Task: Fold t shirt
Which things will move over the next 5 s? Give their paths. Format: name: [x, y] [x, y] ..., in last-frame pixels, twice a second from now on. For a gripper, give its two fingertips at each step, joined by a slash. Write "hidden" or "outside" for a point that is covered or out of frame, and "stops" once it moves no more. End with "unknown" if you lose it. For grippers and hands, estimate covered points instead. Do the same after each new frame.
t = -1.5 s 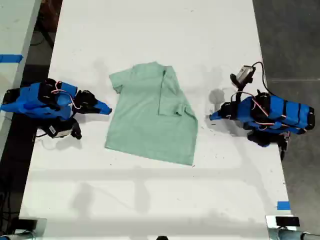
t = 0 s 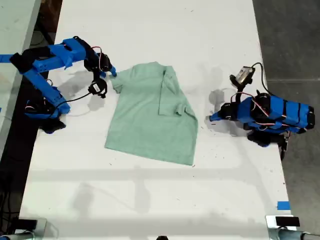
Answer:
mint green t-shirt: [151, 116] [151, 116] [152, 119] [154, 122] stops
robot's left gripper: [111, 70]/[116, 70] [115, 75]/[116, 75] [145, 81]/[145, 81] [153, 90]/[156, 90] [116, 85]/[116, 85] [112, 105]/[112, 105] stops

